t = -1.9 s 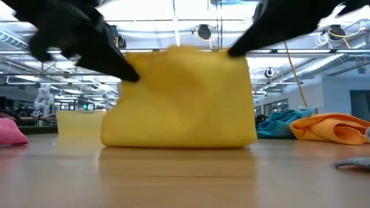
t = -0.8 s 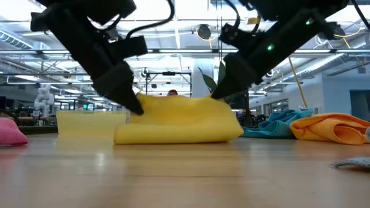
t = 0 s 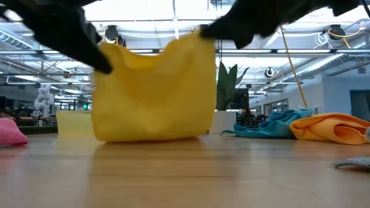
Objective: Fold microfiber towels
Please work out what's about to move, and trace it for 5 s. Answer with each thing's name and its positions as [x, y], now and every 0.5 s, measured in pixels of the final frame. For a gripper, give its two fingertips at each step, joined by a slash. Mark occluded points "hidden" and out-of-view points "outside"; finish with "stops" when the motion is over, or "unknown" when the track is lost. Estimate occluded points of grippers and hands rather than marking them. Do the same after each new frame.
yellow microfiber towel: [154, 95] [154, 81] [159, 82] [167, 94] [175, 106] [173, 120] [169, 127] [168, 133] [168, 137] stops
robot's left gripper: [111, 72]/[111, 72] [49, 17]/[46, 15] [111, 87]/[111, 87] [126, 90]/[126, 90] [115, 68]/[114, 66] [128, 98]/[128, 98] [123, 111]/[123, 110] [130, 122]/[130, 122] [130, 119]/[130, 118] [140, 99]/[140, 94] [153, 131]/[153, 130]
robot's right gripper: [202, 33]/[202, 33] outside [226, 64]/[226, 64] [239, 67]/[239, 67] [255, 29]/[255, 29] [241, 95]/[241, 95] [235, 106]/[235, 107] [236, 98]/[236, 103] [242, 73]/[239, 82] [220, 80]/[218, 84] [238, 88]/[238, 88]

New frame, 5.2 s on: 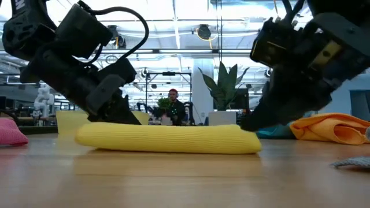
yellow microfiber towel: [168, 138] [164, 139] [165, 139] [164, 139] [164, 140] [165, 141] [166, 141] [166, 141] [165, 141] [165, 140] [177, 140]
robot's left gripper: [146, 139]/[146, 139] [152, 108]/[152, 108] [154, 135]/[154, 135] [161, 106]/[161, 105] [141, 133]/[141, 133] [116, 137]/[115, 137] [123, 121]/[123, 121] [158, 123]/[158, 123] [157, 132]/[157, 132] [155, 131]/[155, 131] [158, 115]/[158, 115]
robot's right gripper: [246, 128]/[246, 128] [237, 86]/[237, 86] [224, 135]/[224, 135] [218, 100]/[218, 100] [231, 113]/[231, 113] [227, 132]/[227, 132] [238, 108]/[238, 108] [222, 129]/[222, 129] [233, 127]/[233, 127] [229, 129]/[229, 129] [238, 118]/[238, 118]

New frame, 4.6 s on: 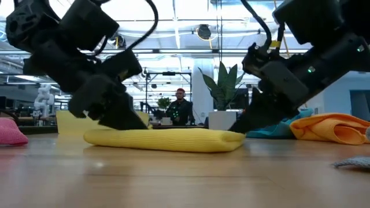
yellow microfiber towel: [165, 140] [180, 140] [187, 140] [182, 142] [175, 144] [174, 145] [167, 146] [165, 143] [163, 141] [153, 139] [148, 139]
robot's left gripper: [151, 137]/[151, 137] [159, 105]/[159, 105] [144, 127]/[144, 127] [151, 116]/[151, 116] [140, 107]/[140, 107] [138, 122]/[138, 122] [130, 116]/[130, 116] [138, 123]/[138, 123] [129, 139]/[128, 139] [140, 125]/[140, 126] [118, 148]/[116, 149]
robot's right gripper: [233, 134]/[233, 134] [230, 97]/[230, 97] [230, 134]/[230, 134] [224, 141]/[224, 141] [210, 96]/[210, 96] [232, 147]/[232, 147] [213, 116]/[213, 116] [196, 133]/[196, 133] [203, 129]/[203, 129] [205, 116]/[205, 116] [190, 126]/[190, 126]

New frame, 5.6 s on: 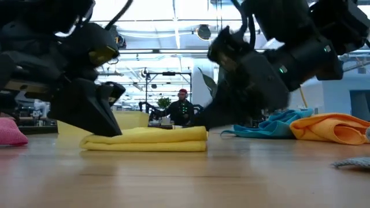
yellow microfiber towel: [146, 139] [148, 139] [150, 139] [152, 139] [159, 138] [158, 138] [162, 139] [167, 138] [173, 137] [181, 137] [188, 121]
robot's left gripper: [116, 138]/[116, 138] [117, 123]/[116, 123] [113, 102]/[91, 114] [113, 145]/[92, 161] [102, 155]/[101, 156] [106, 152]/[105, 152] [113, 137]/[93, 148] [145, 133]/[133, 141] [135, 139]/[116, 146] [150, 147]/[135, 155] [143, 121]/[120, 124]
robot's right gripper: [187, 131]/[187, 131] [193, 120]/[193, 120] [194, 109]/[190, 108] [204, 153]/[200, 147] [203, 116]/[197, 111] [208, 152]/[198, 138] [207, 139]/[206, 138] [223, 136]/[222, 135] [240, 121]/[239, 121] [239, 121]/[238, 121] [262, 36]/[261, 37]

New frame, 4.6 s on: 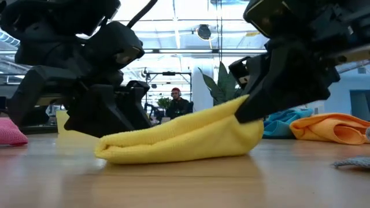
yellow microfiber towel: [182, 136] [189, 117] [193, 108] [191, 115] [189, 124] [189, 128] [187, 130] [182, 132] [181, 132] [181, 133] [188, 122]
robot's left gripper: [150, 150]/[135, 159] [146, 113]/[124, 116] [149, 144]/[133, 151] [145, 135]/[132, 144] [136, 92]/[120, 95] [149, 67]/[138, 66] [149, 113]/[149, 117] [140, 121]/[140, 126] [140, 119]/[140, 124] [140, 119]/[139, 124] [128, 108]/[126, 109]
robot's right gripper: [238, 115]/[237, 115] [261, 41]/[261, 41] [226, 85]/[226, 85] [226, 97]/[226, 97] [218, 118]/[218, 119] [214, 123]/[214, 123] [214, 124]/[214, 124] [218, 108]/[221, 109] [185, 108]/[187, 109] [183, 133]/[184, 132] [195, 120]/[195, 120]

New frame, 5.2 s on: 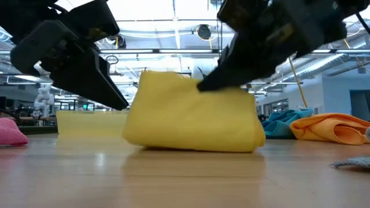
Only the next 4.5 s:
yellow microfiber towel: [193, 114] [196, 115] [199, 115] [196, 119] [192, 124] [187, 129] [182, 130] [181, 131] [179, 132] [177, 133]
robot's left gripper: [127, 107]/[124, 108] [145, 118]/[140, 124] [146, 144]/[133, 154] [133, 136]/[117, 146] [149, 88]/[137, 89] [162, 119]/[160, 122] [150, 133]/[148, 137] [161, 117]/[165, 117] [145, 134]/[149, 136] [148, 127]/[152, 127]
robot's right gripper: [200, 88]/[199, 88] [203, 87]/[203, 87] [203, 88]/[203, 88] [194, 107]/[194, 107] [189, 114]/[189, 114] [188, 114]/[189, 114] [189, 101]/[191, 102] [188, 105]/[189, 106] [188, 131]/[188, 131] [187, 127]/[188, 127]

